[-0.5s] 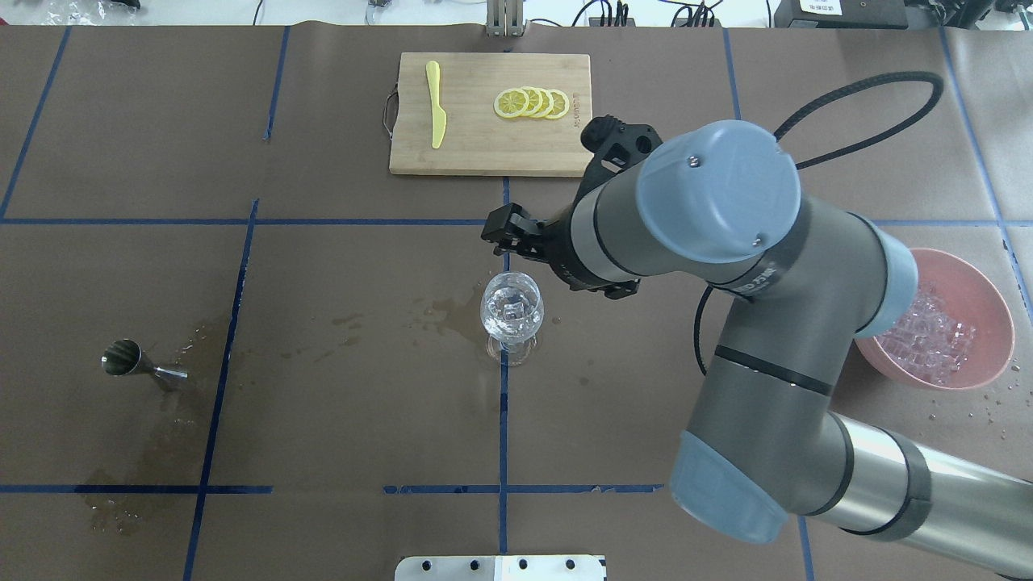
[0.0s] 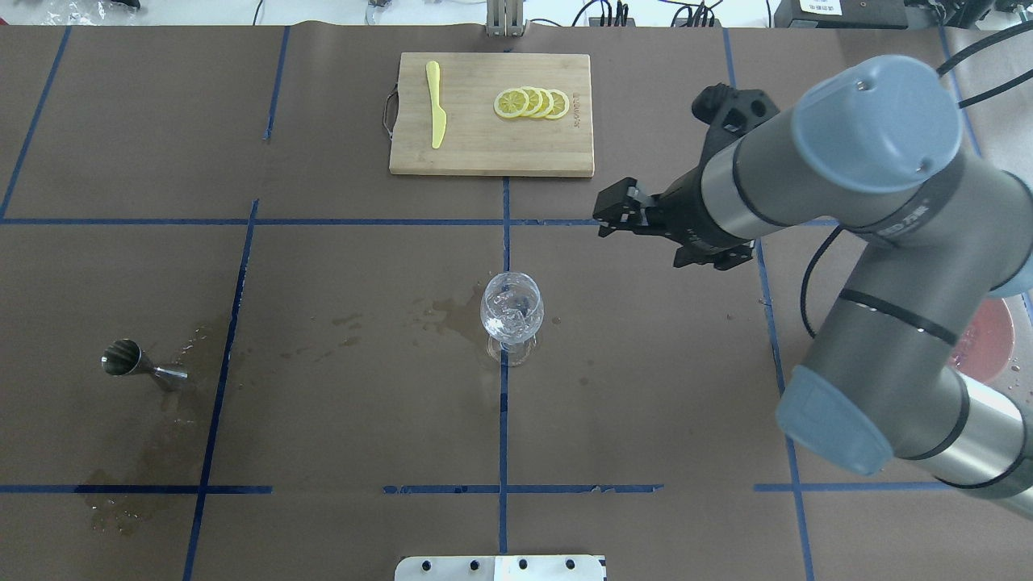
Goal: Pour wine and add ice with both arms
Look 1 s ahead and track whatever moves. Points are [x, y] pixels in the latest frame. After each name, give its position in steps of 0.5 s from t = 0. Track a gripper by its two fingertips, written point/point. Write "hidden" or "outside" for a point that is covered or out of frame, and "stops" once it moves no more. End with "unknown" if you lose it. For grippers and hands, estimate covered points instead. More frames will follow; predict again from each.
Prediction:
robot's right gripper: [704, 210]/[773, 228] [862, 202]/[937, 198] [1022, 213]/outside

